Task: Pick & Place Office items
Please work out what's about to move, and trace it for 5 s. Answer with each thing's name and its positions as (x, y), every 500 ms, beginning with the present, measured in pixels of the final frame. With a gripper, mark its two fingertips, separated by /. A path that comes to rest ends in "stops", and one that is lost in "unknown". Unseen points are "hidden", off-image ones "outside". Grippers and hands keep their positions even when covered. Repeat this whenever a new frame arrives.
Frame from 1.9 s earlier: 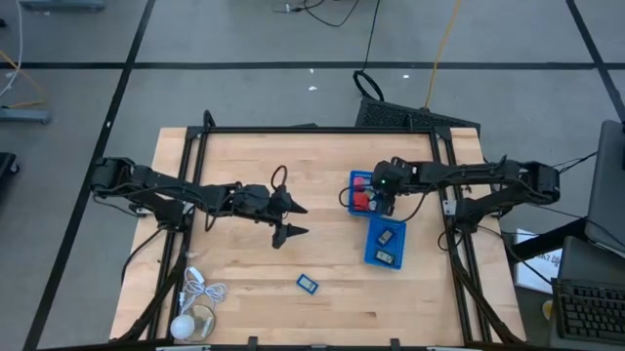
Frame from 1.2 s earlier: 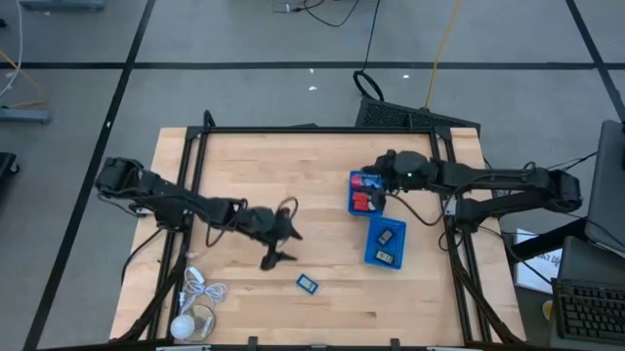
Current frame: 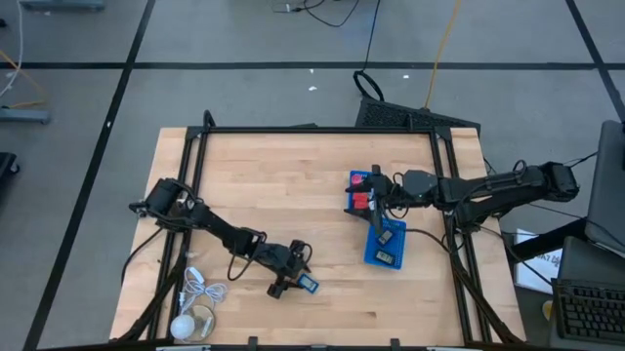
small blue digital thermometer: (308, 283) (313, 252) (313, 218) (311, 214) (311, 212) (312, 210) (316, 209) (353, 221) (390, 235) (390, 243) (392, 244)
robot's left gripper: (309, 272)/(302, 287) (316, 247)/(313, 256) (311, 212)/(311, 221) (310, 208)/(310, 217) (309, 205)/(310, 214) (310, 204)/(310, 213) (307, 209)/(309, 226) (278, 208)/(277, 225) (265, 198)/(266, 213) stops
robot's right gripper: (345, 208)/(345, 191) (341, 210)/(342, 196) (315, 216)/(318, 203) (314, 205)/(316, 195) (314, 213)/(316, 202) (314, 213)/(316, 205) (319, 210)/(319, 207) (356, 219)/(356, 216) (389, 237)/(390, 234) (387, 247)/(388, 242) (402, 218)/(405, 212)

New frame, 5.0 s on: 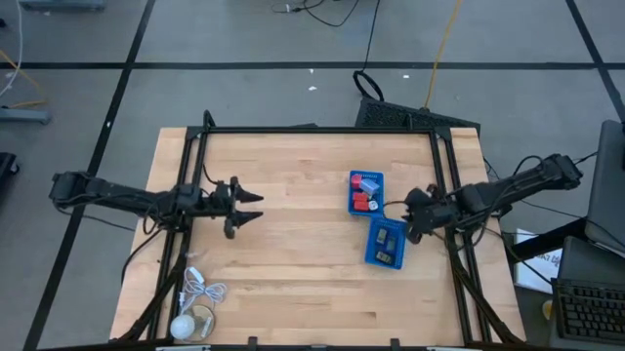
robot's right gripper: (402, 218)/(405, 212) (377, 207)/(379, 201) (389, 197)/(391, 191) stops

